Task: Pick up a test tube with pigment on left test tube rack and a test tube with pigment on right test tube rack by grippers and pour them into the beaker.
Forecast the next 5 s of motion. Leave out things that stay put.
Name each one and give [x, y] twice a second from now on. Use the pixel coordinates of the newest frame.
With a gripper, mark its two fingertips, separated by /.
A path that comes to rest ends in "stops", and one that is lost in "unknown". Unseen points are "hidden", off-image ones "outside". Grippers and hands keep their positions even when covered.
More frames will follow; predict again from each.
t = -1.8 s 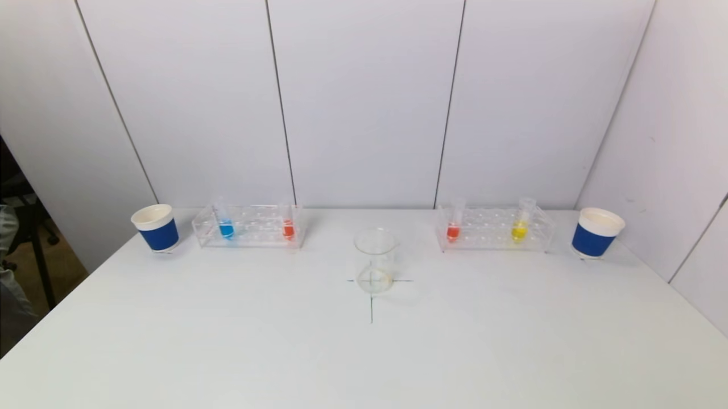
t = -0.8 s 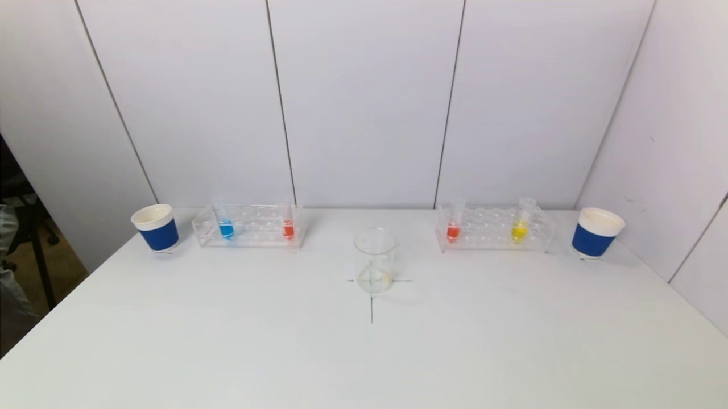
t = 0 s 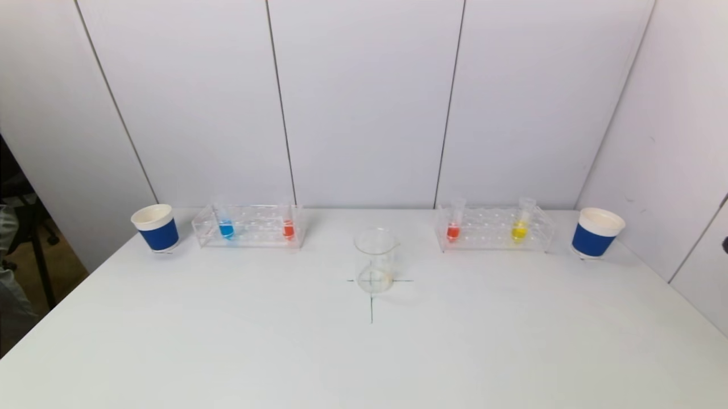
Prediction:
robot's right gripper: outside [629, 206]/[701, 206] [570, 204]/[631, 204] [529, 216]/[582, 217] [514, 215]/[565, 217] [518, 207]/[568, 210] [521, 204]/[570, 208] [519, 198]/[567, 202] [515, 197]/[562, 202] [512, 200]/[558, 205] [510, 201]/[556, 205]

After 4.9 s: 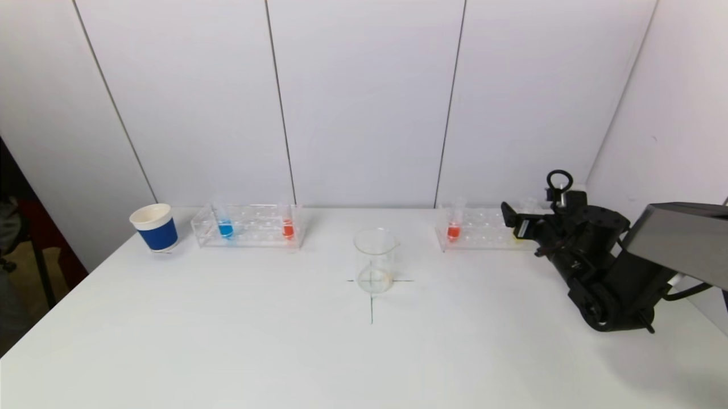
test tube with yellow pigment: [523, 220] [523, 220] [523, 220] [523, 220] [523, 220] [523, 220] [523, 220] [523, 220] [525, 216] [528, 209] [531, 202]
robot's right gripper: [511, 201]/[556, 205] [509, 201]/[555, 205] [508, 200]/[553, 204] [507, 199]/[552, 203] [507, 200]/[551, 204] [506, 201]/[551, 205] [510, 201]/[546, 205] [522, 203]/[533, 204] [522, 203]/[533, 204] [525, 196]/[537, 197] [531, 184]/[543, 185]

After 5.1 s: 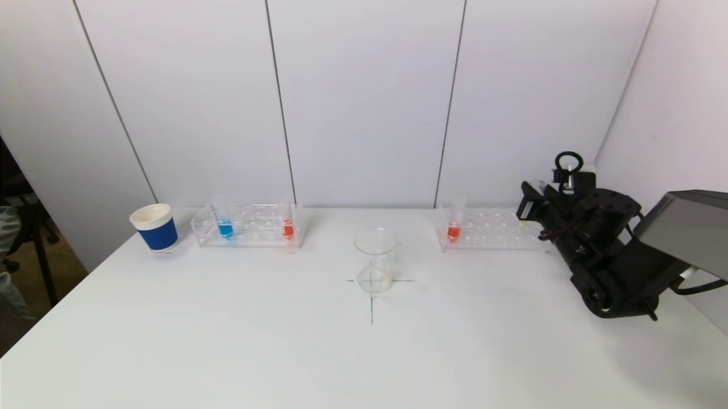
test tube with yellow pigment: [531, 201] [536, 188] [536, 168] [509, 136] [460, 123] [423, 135] [407, 159] [405, 174] [405, 177] [402, 181] [400, 186]
robot's right gripper: [532, 182]/[544, 184] [537, 172]/[550, 173] [538, 151]/[551, 151] [514, 109]/[527, 109] [455, 97]/[469, 94] [414, 111]/[426, 106] [395, 142]/[405, 134] [392, 166]/[399, 155] [386, 171]/[392, 159] [383, 176]/[389, 164] [381, 179]/[387, 167]

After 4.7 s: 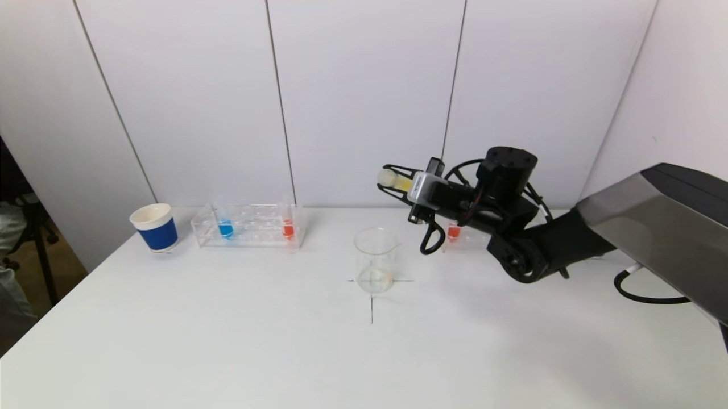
test tube with yellow pigment: [402, 183] [399, 187] [398, 193] [399, 196] [400, 197] [398, 199] [397, 200] [396, 203] stops
robot's right gripper: [382, 177]/[387, 164] [381, 182]/[386, 169] [381, 192]/[386, 180] [383, 195]/[386, 183] [385, 198]/[388, 185] [384, 199]/[386, 186] [383, 202]/[384, 191] [384, 206]/[383, 195] [385, 208]/[384, 197] [387, 209]/[385, 198] [384, 212]/[381, 202]

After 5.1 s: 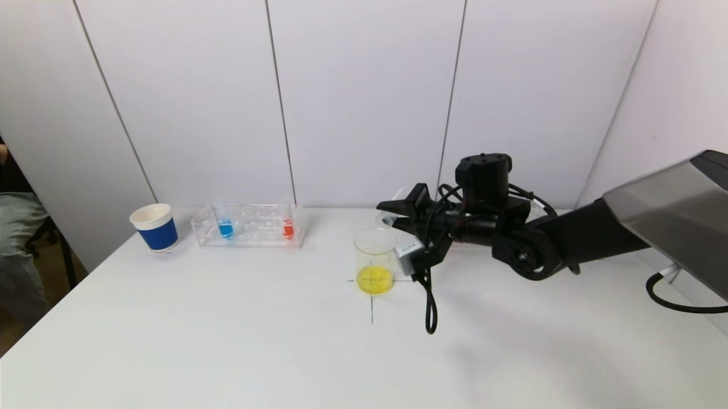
test tube with yellow pigment: [394, 207] [392, 206] [394, 199] [411, 162] [450, 134] [528, 120] [602, 124] [628, 142] [626, 163] [616, 182] [607, 202]
robot's right gripper: [384, 213]/[381, 203] [384, 213]/[380, 202] [381, 204]/[379, 192] [387, 153]/[394, 140] [436, 107]/[449, 100] [523, 89]/[538, 87] [617, 87]/[634, 89] [633, 115]/[649, 118] [633, 136]/[648, 139] [619, 158]/[633, 160] [611, 177]/[624, 180]

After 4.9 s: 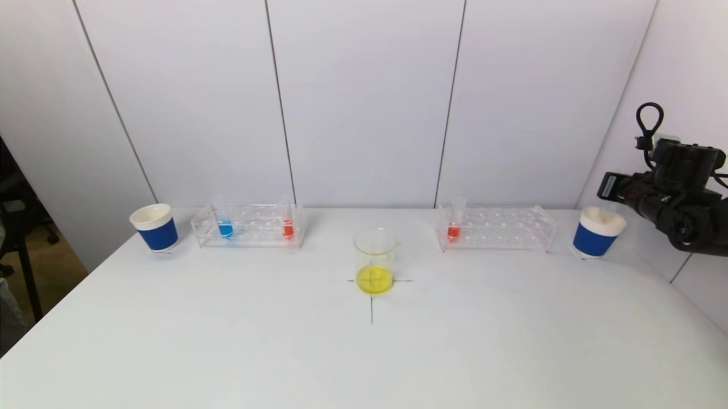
test tube with yellow pigment: [607, 200] [601, 213] [600, 215] [599, 215] [600, 215] [596, 222] [592, 225] stops
robot's right gripper: [612, 176]/[625, 178] [607, 189]/[620, 192] [606, 191]/[619, 194] [606, 191]/[619, 194] [607, 189]/[620, 192] [601, 188]/[626, 193] [588, 185]/[639, 196] [592, 175]/[645, 186] [608, 150]/[669, 160] [640, 153]/[715, 161] outside

